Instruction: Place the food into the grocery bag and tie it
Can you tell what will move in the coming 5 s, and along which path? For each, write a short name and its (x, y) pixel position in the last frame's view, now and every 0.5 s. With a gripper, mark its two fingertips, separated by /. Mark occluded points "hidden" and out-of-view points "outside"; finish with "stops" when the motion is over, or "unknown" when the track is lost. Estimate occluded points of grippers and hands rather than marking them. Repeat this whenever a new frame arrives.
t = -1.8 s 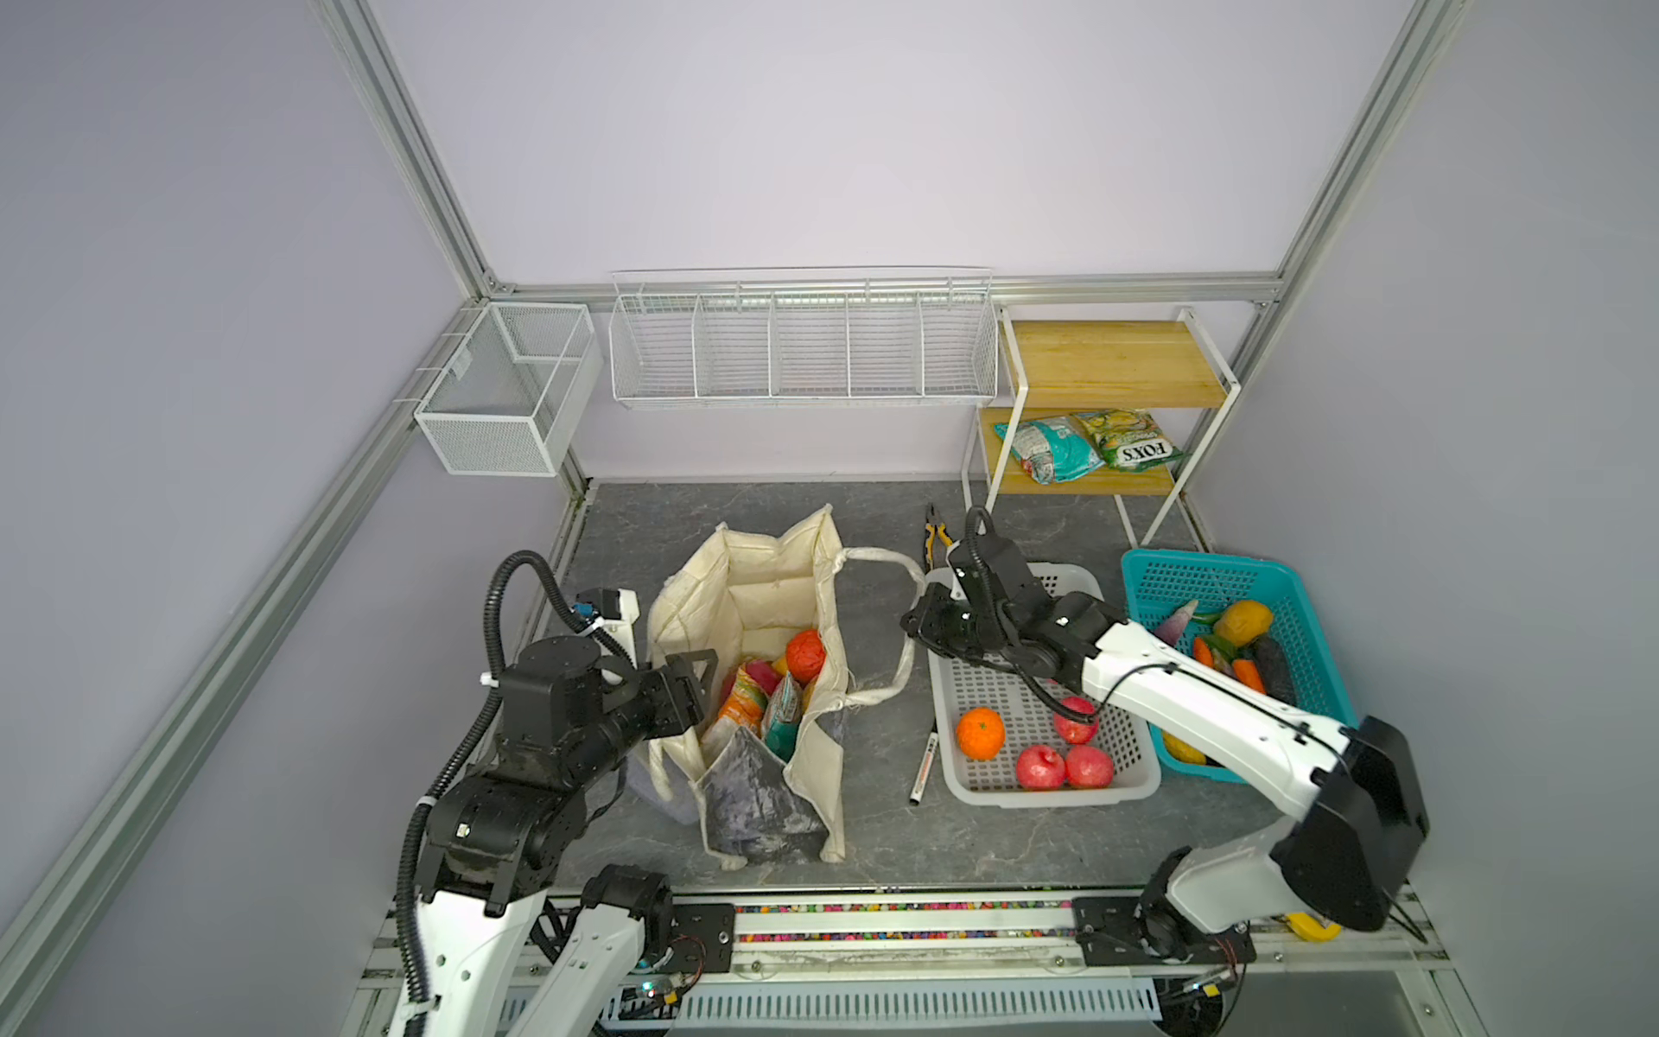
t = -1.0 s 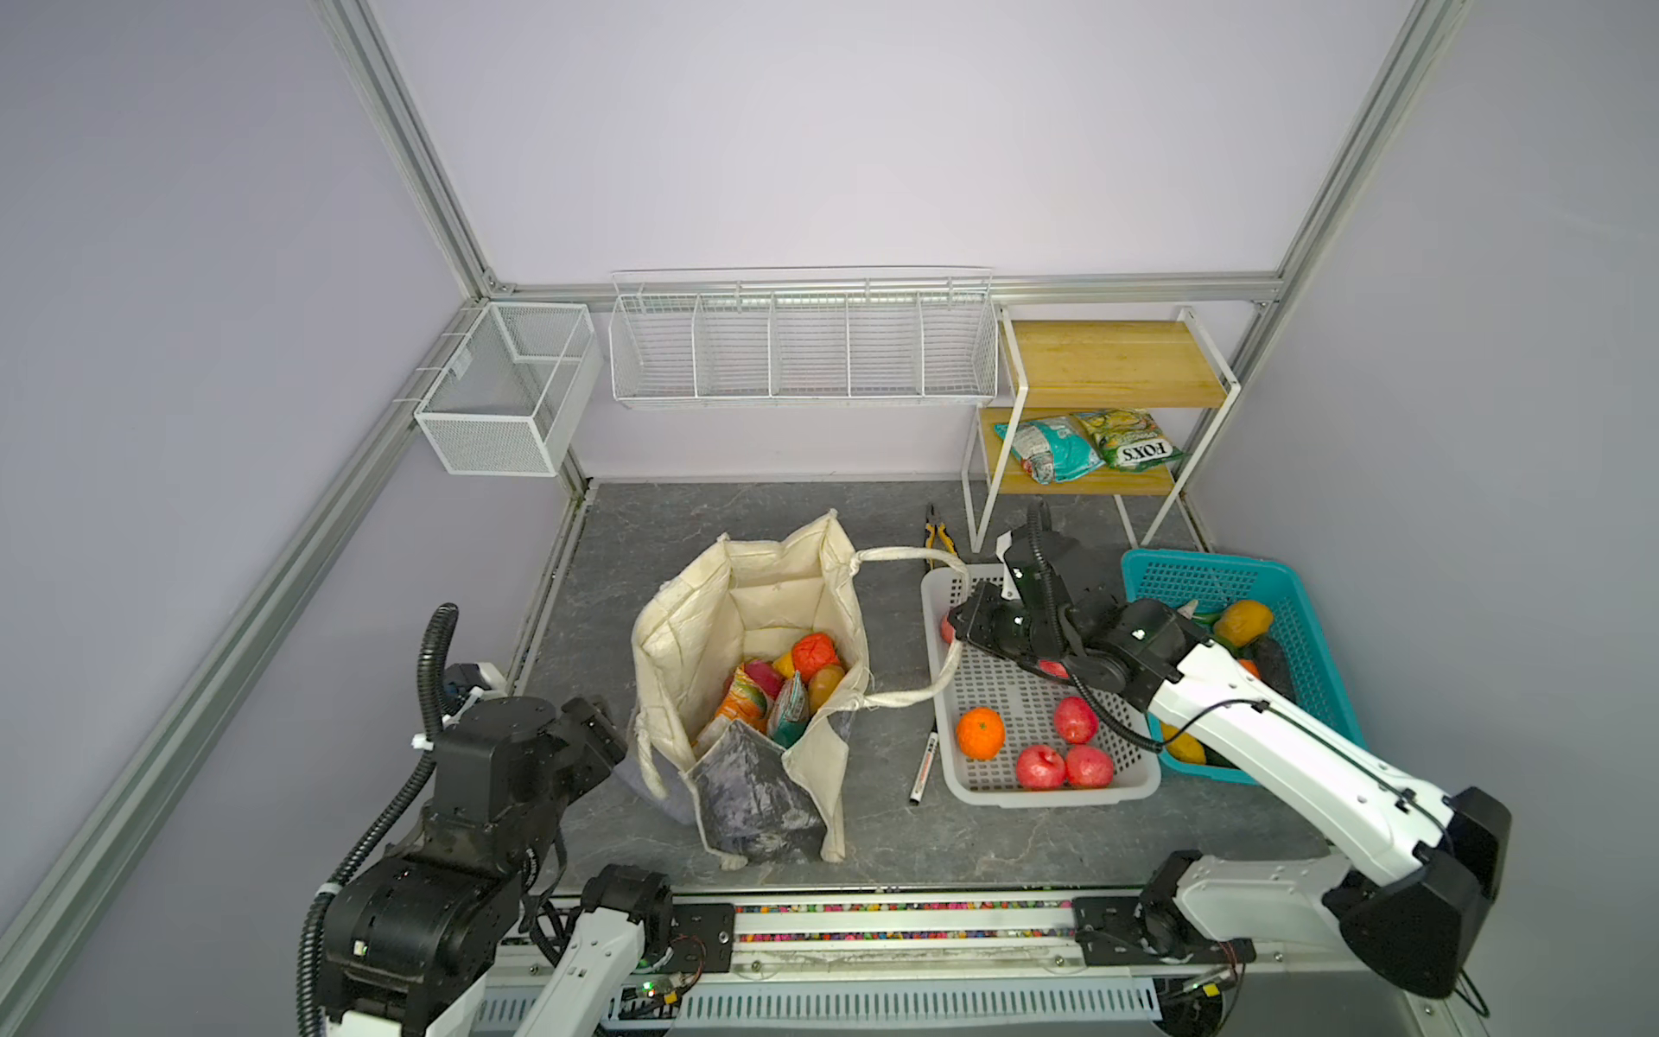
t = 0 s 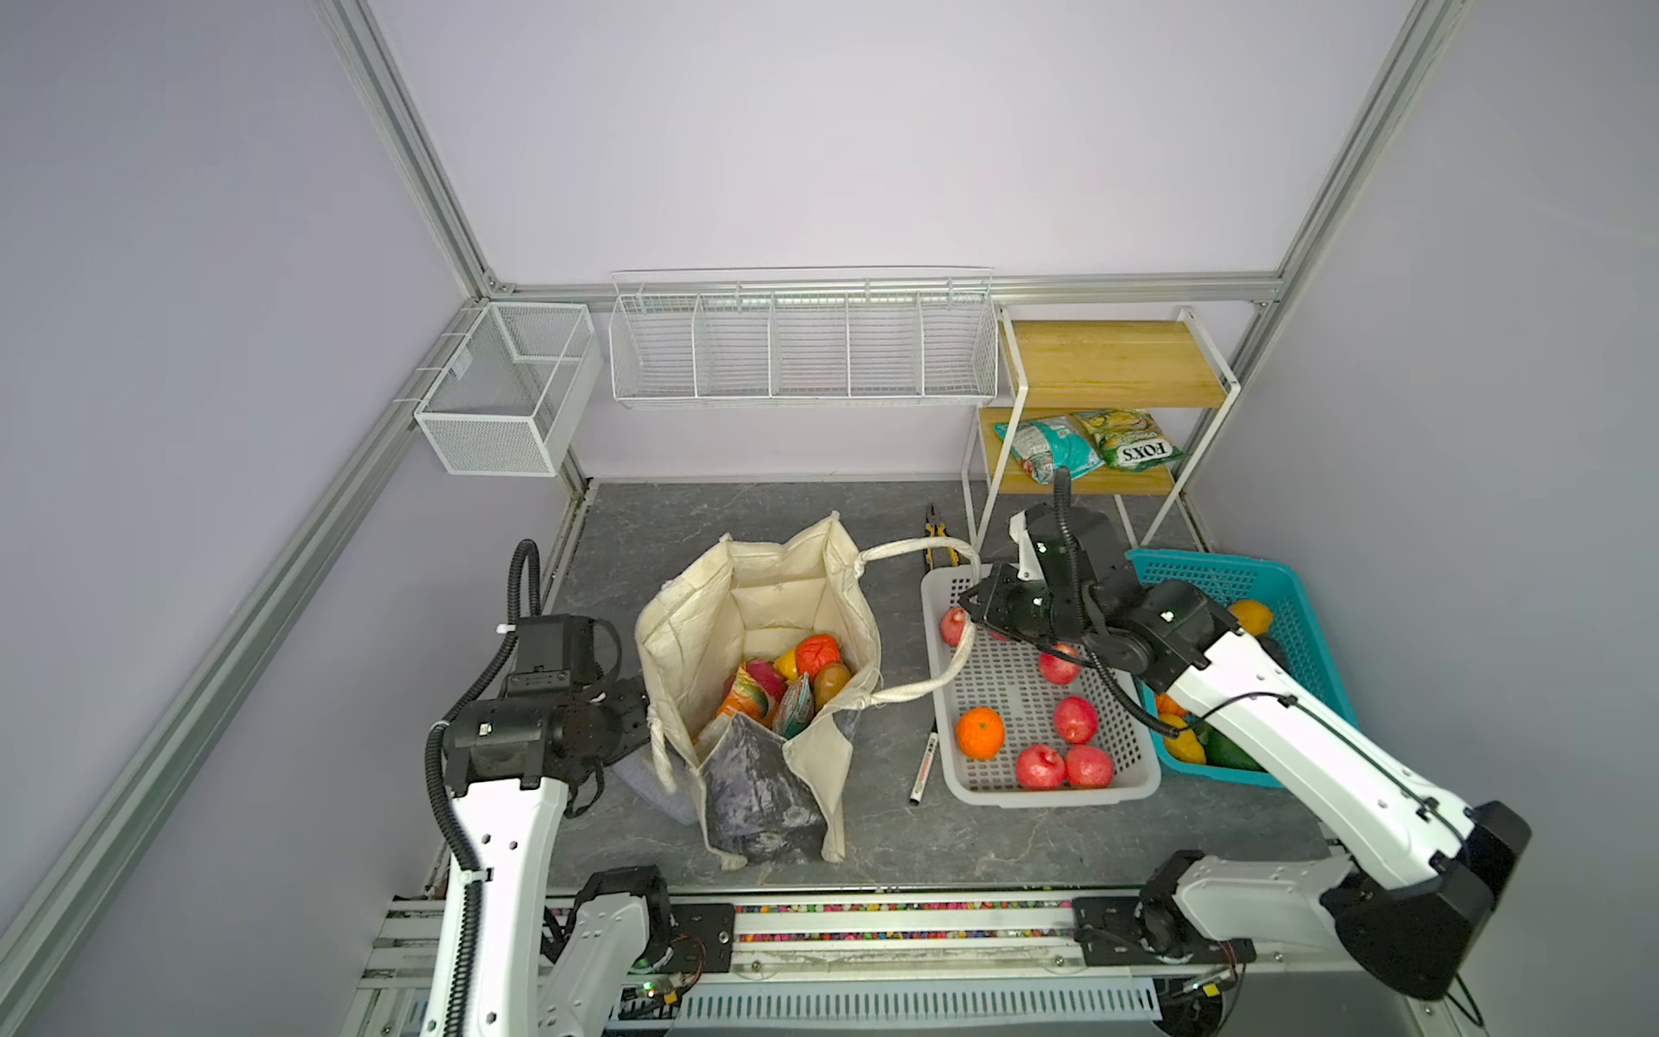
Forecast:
left gripper: (643, 682)/(651, 721) (644, 678)/(651, 715) (646, 674)/(651, 710) (646, 679)/(648, 695) (619, 669)/(622, 679) (586, 607)/(591, 614) (654, 553)/(658, 561) (711, 529)/(714, 537) (761, 524)/(763, 534) (791, 528)/(792, 538) (774, 519)/(797, 542)
right gripper: (962, 596)/(970, 607) (982, 592)/(988, 602) (998, 588)/(1003, 599) (1001, 586)/(1006, 596) (1006, 583)/(1011, 594) (998, 573)/(1003, 583) (913, 562)/(916, 572) (853, 555)/(855, 566) (811, 550)/(812, 562) (773, 538)/(773, 551) (763, 530)/(763, 543)

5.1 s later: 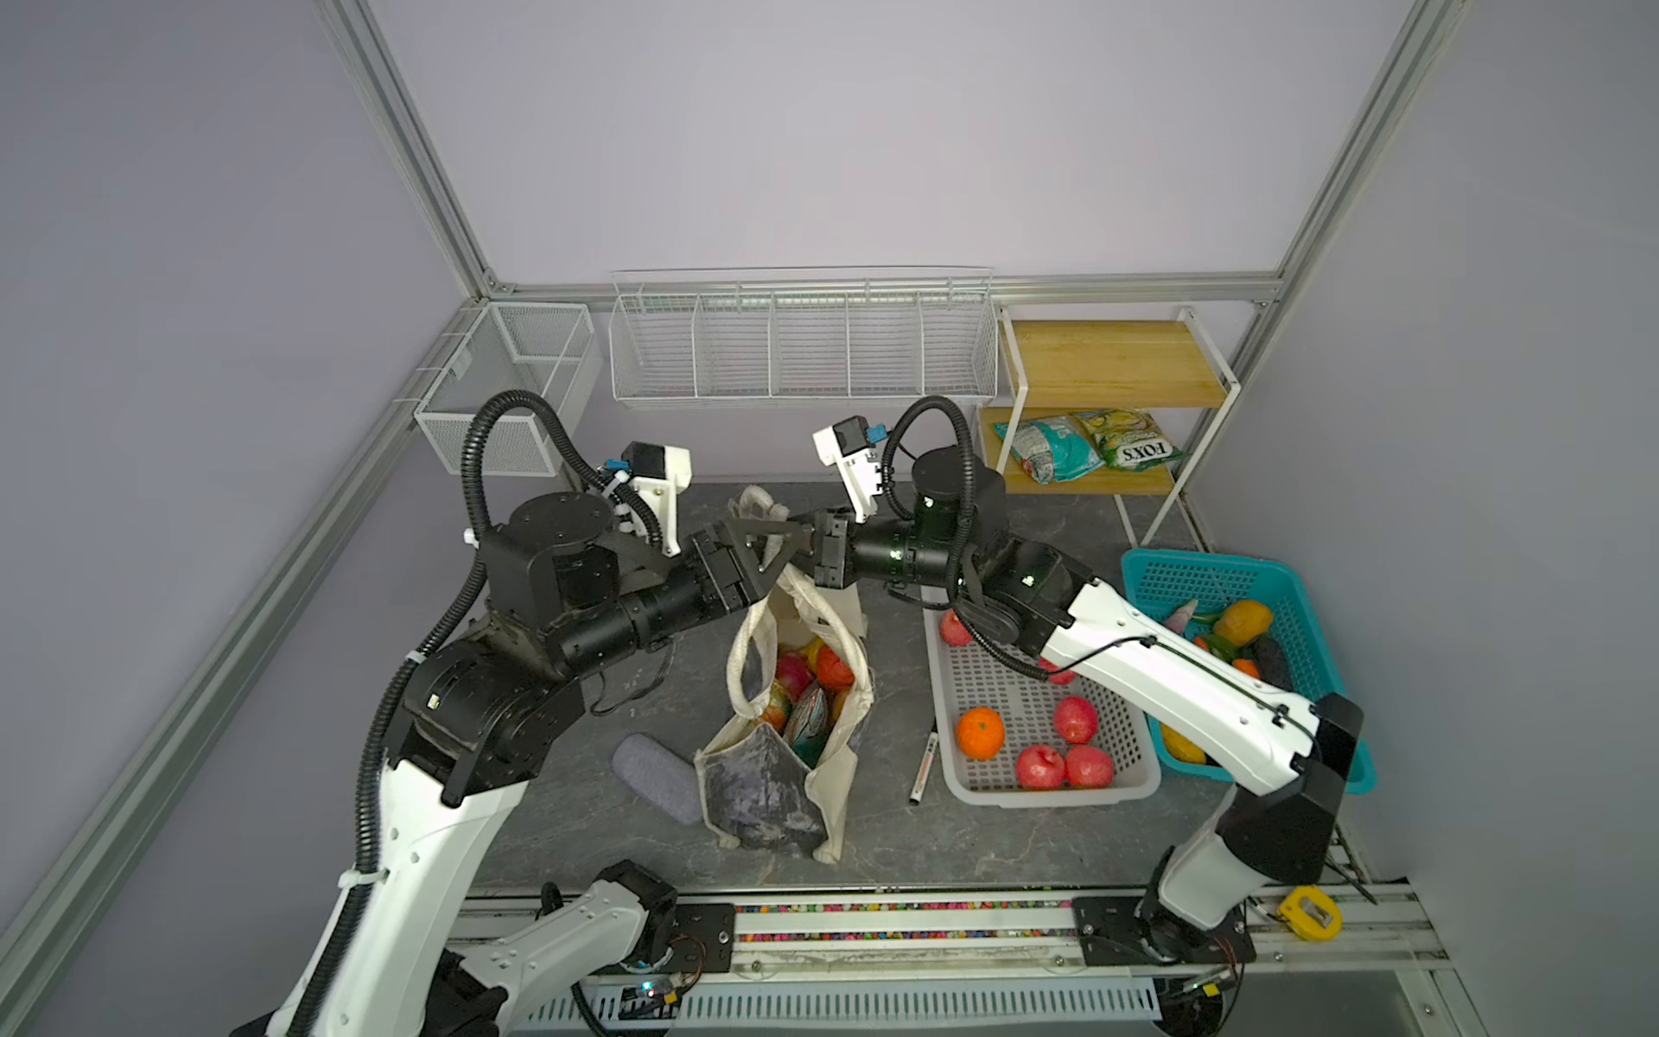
left gripper: (770, 516)/(798, 542) (700, 539)/(741, 552) (719, 529)/(753, 546) (739, 518)/(765, 539) (754, 546)/(770, 558) (771, 552)/(778, 560) (780, 552)/(785, 560) (785, 560)/(791, 568) (787, 547)/(791, 557) (791, 542)/(793, 552) (810, 538)/(813, 548)
right gripper: (762, 529)/(762, 542) (762, 529)/(762, 542) (761, 533)/(761, 546) (759, 537)/(759, 550) (770, 563)/(770, 578) (781, 570)/(779, 596) (793, 581)/(780, 609) (796, 583)/(783, 614) (809, 593)/(790, 618) (866, 586)/(845, 612) (866, 586)/(849, 605)

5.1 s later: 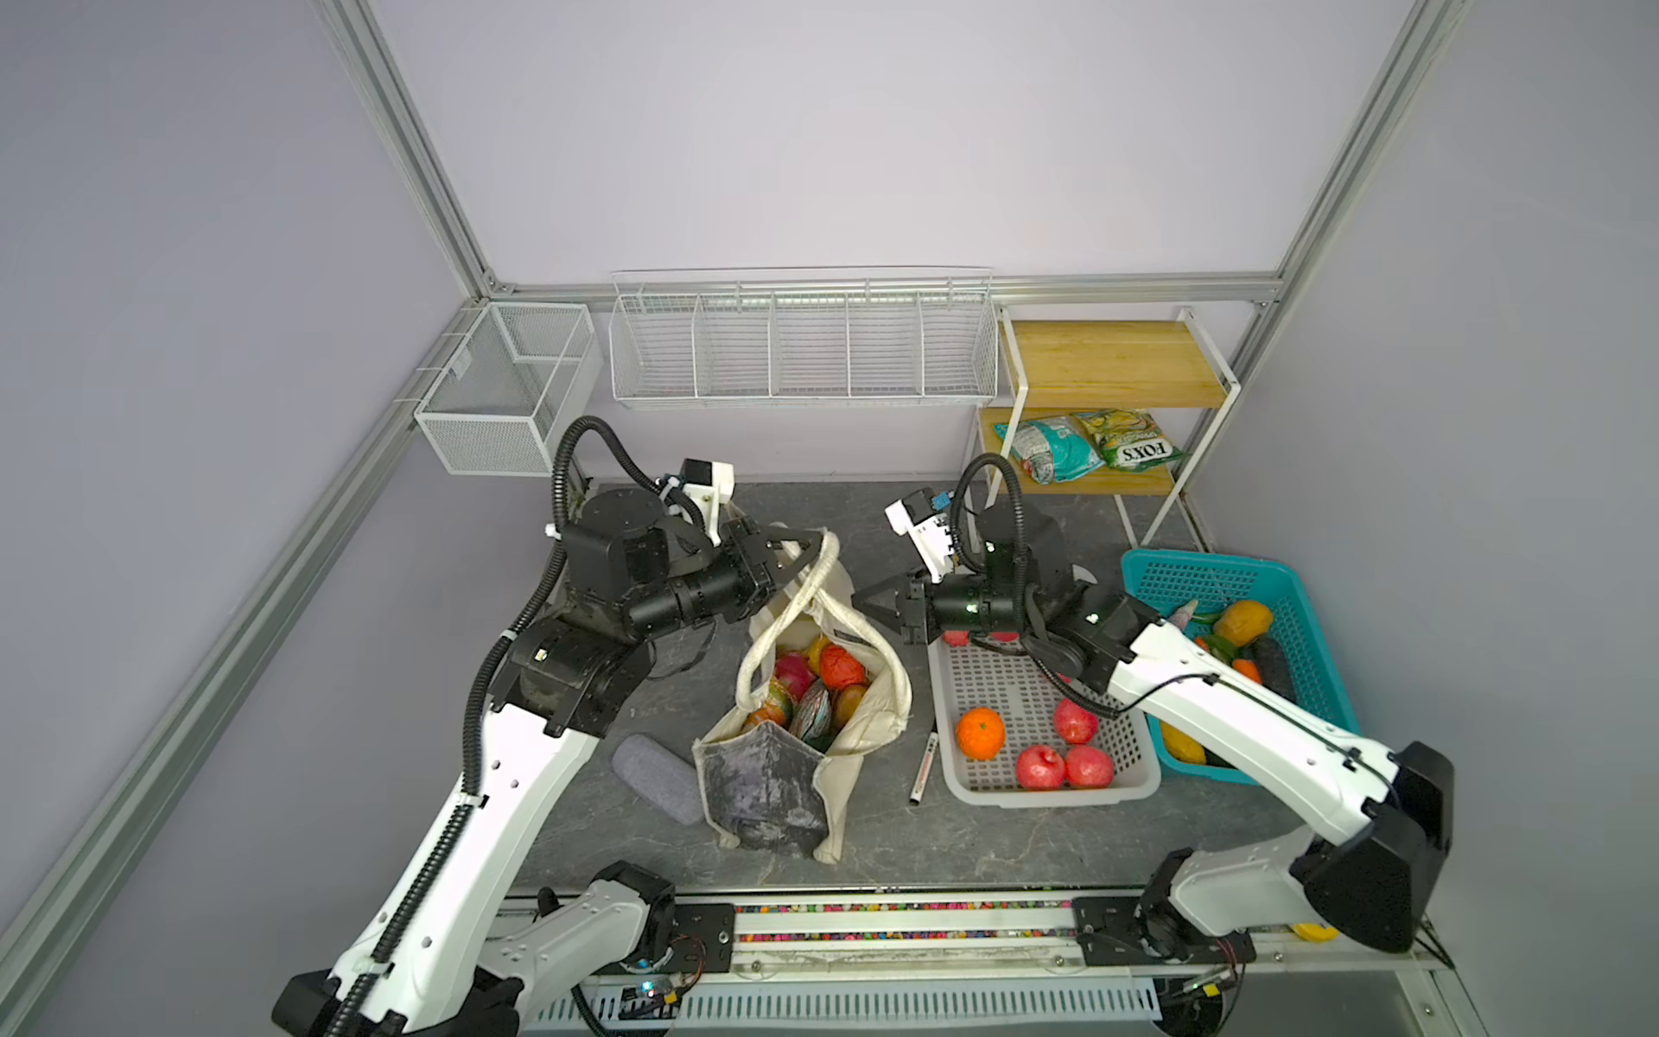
left gripper: (814, 537)/(817, 547) (815, 545)/(818, 555) (810, 556)/(813, 567) (815, 552)/(818, 562) (821, 547)/(824, 558) (821, 544)/(824, 554) (814, 543)/(816, 553) (806, 542)/(809, 552) (801, 537)/(804, 547) (806, 547)/(809, 557) (793, 570)/(796, 581)
right gripper: (866, 586)/(850, 604) (857, 617)/(849, 638) (839, 625)/(834, 647) (837, 614)/(829, 644) (834, 603)/(824, 640) (829, 596)/(817, 637) (820, 595)/(804, 635) (811, 594)/(791, 633) (798, 604)/(780, 622) (801, 612)/(791, 625) (823, 632)/(818, 642)

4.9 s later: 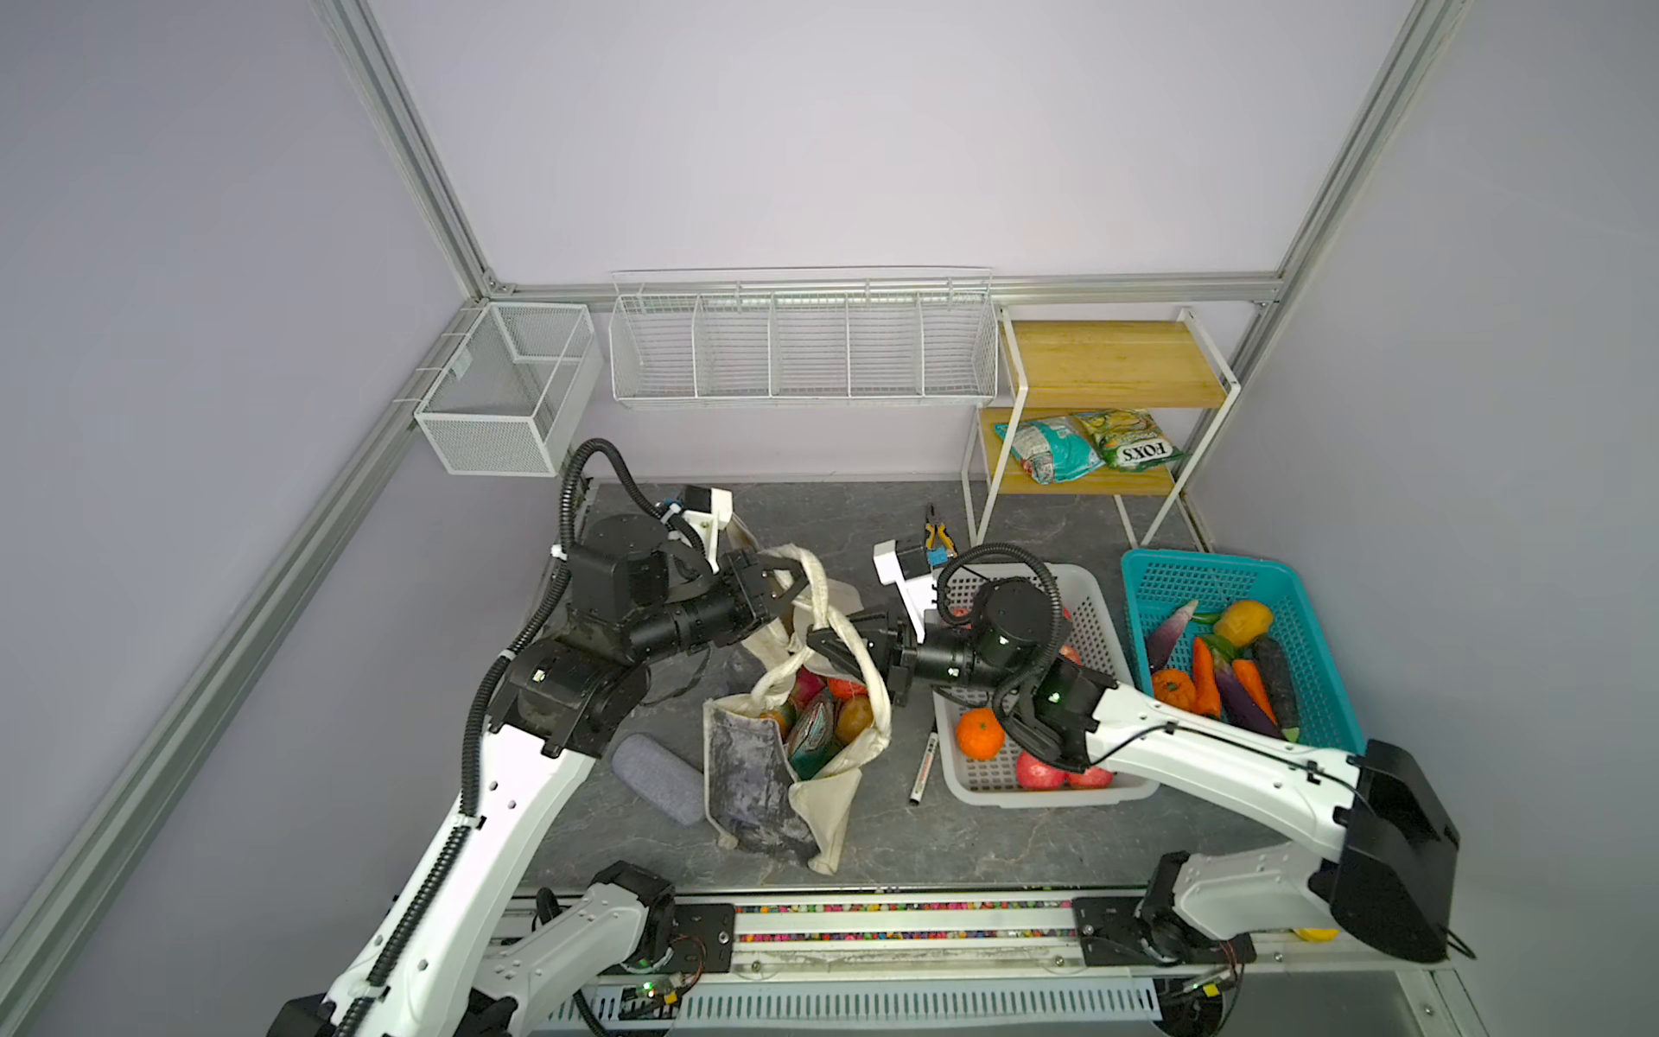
cream canvas tote bag: (793, 705) (798, 710) (818, 718) (819, 727) (815, 730) (814, 731) (815, 730) (826, 728) (836, 737) stops
left gripper: (796, 563)/(798, 573) (780, 601)/(785, 614) (746, 623)/(751, 641) (734, 630)/(739, 645) (735, 628)/(741, 644) (739, 627)/(744, 643) (737, 629)/(742, 644) (714, 646)/(717, 663) (695, 655)/(698, 669) (688, 666)/(691, 679) (687, 671)/(689, 684)
right gripper: (814, 630)/(809, 640) (858, 638)/(853, 648) (899, 630)/(897, 641) (905, 623)/(899, 637) (896, 637)/(894, 662) (882, 640)/(882, 665) (878, 633)/(879, 650) (922, 622)/(918, 633) (967, 634)/(962, 644) (987, 648)/(982, 658) (994, 656)/(989, 666)

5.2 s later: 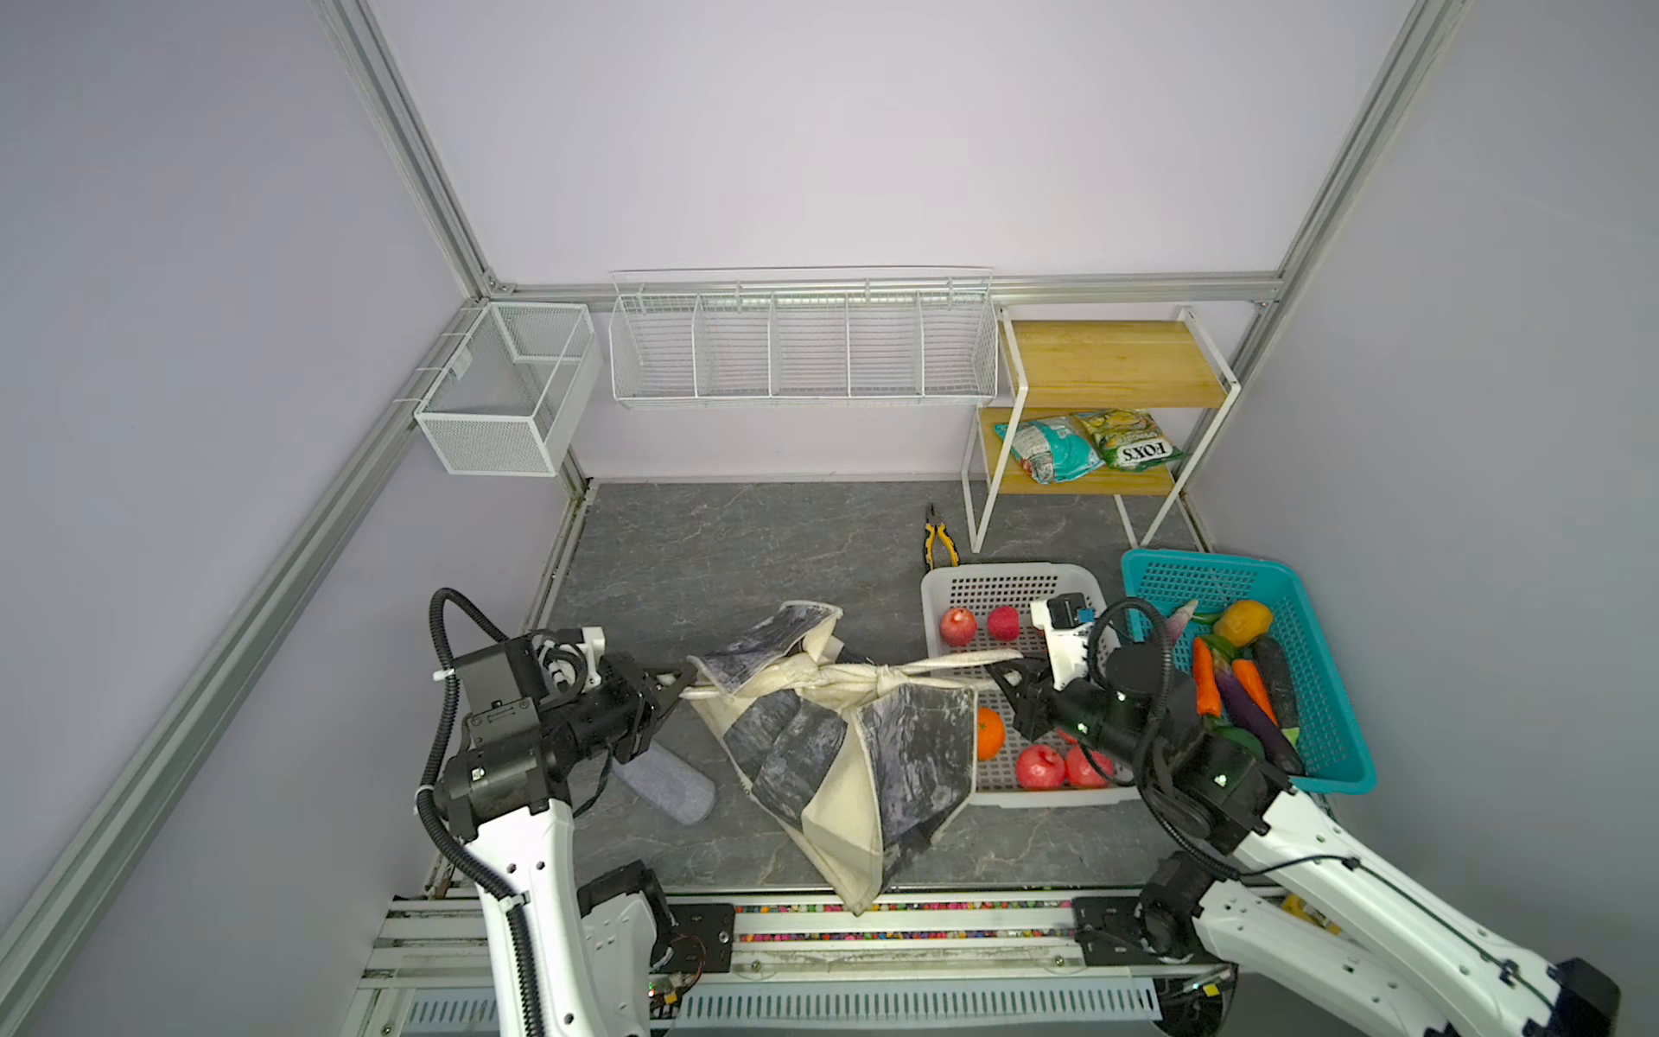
cream canvas tote bag: (840, 744) (837, 741) (824, 736) (815, 730) (817, 725) (805, 720) stops
left gripper: (687, 671)/(689, 684) (679, 661)/(682, 674) (664, 650)/(669, 661) (652, 635)/(659, 646) (665, 616)/(670, 627) (658, 577)/(667, 594) (658, 559)/(672, 598) (642, 585)/(669, 612) (615, 640)/(660, 633) (574, 671)/(605, 695) (567, 687)/(608, 722)
right gripper: (995, 658)/(990, 669) (985, 653)/(980, 664) (965, 648)/(959, 658) (954, 650)/(949, 660) (961, 657)/(955, 668) (936, 663)/(928, 674) (938, 658)/(915, 674) (952, 668)/(916, 680) (975, 688)/(926, 690) (1066, 699)/(1019, 686) (1120, 672)/(1080, 667)

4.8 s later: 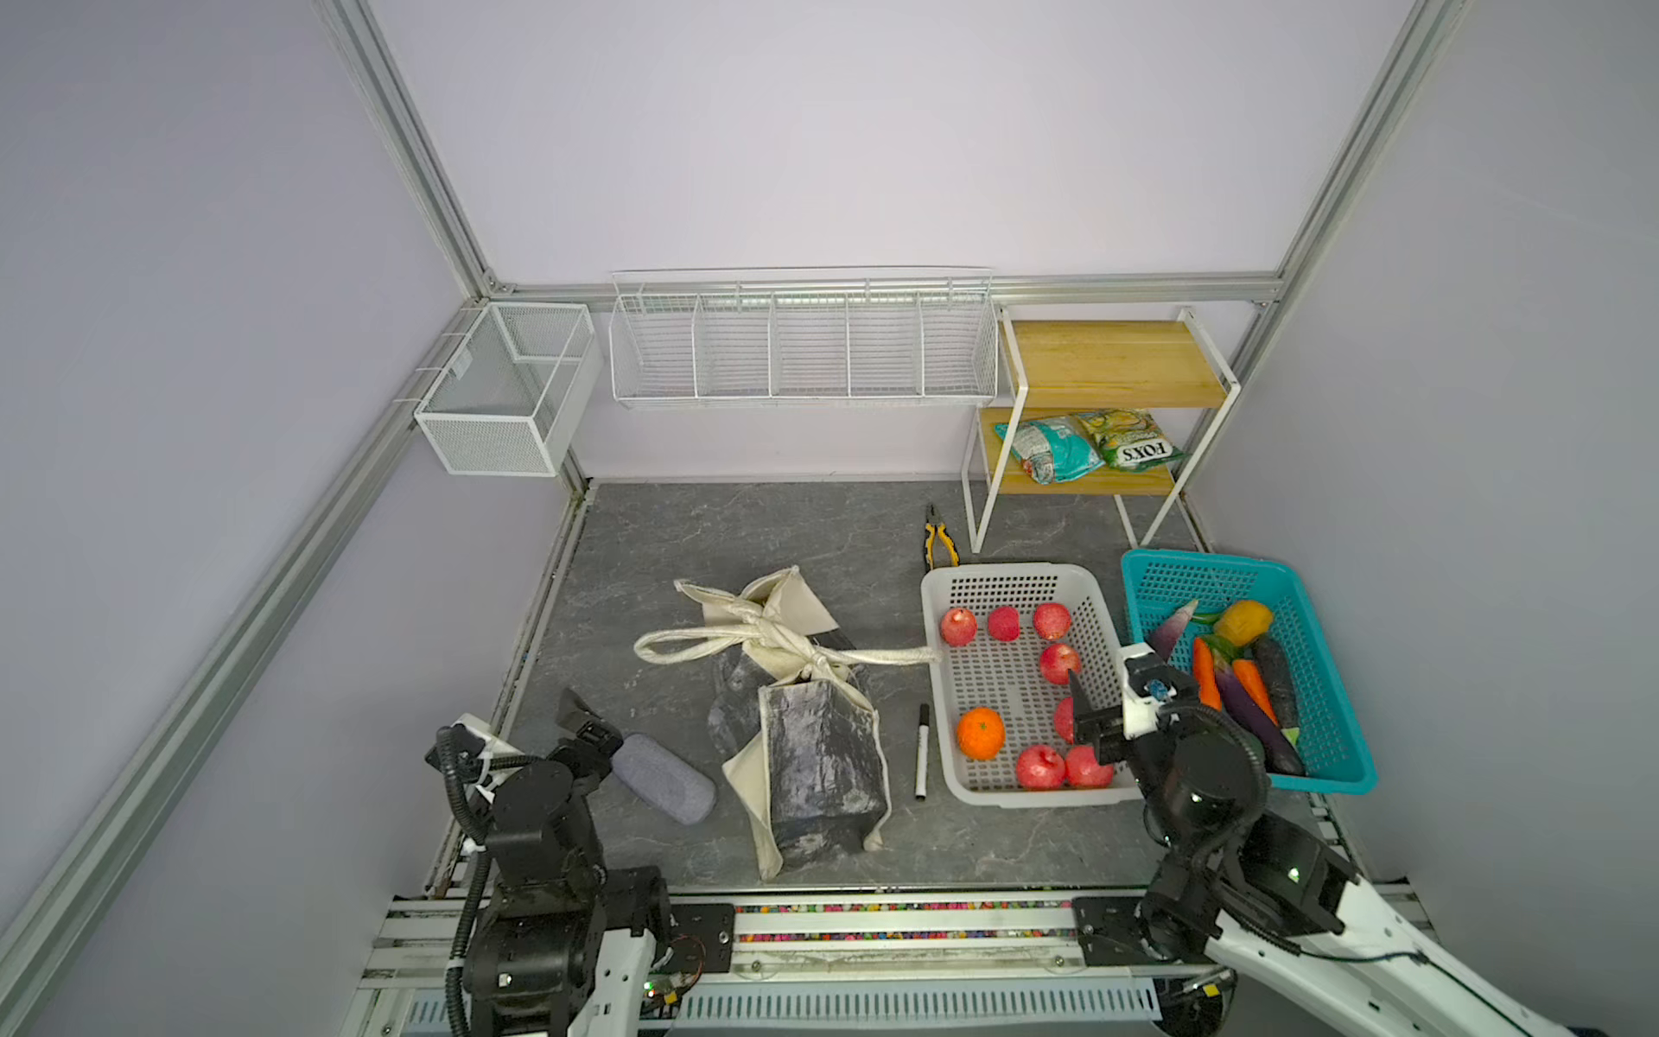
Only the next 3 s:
left gripper: (565, 690)/(601, 723) (569, 684)/(618, 720) (595, 669)/(642, 707) (629, 666)/(669, 686) (645, 649)/(681, 661) (653, 635)/(686, 651) (656, 635)/(689, 651)
right gripper: (1112, 682)/(1071, 674) (1132, 658)/(1095, 656) (1131, 629)/(1096, 629) (1123, 612)/(1090, 612) stops

